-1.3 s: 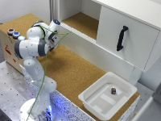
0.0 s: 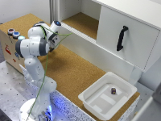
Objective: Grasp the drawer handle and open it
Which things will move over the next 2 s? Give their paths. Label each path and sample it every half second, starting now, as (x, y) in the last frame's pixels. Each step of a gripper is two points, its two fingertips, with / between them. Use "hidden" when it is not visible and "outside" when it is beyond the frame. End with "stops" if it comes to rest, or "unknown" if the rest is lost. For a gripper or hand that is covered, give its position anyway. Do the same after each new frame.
wooden drawer with black handle: (33, 46) (34, 47) (37, 49) (40, 52) (44, 55)
gripper: (49, 45)/(48, 44) (51, 47)/(50, 45) (55, 50)/(53, 48) (58, 52)/(57, 50) (61, 55)/(60, 53)

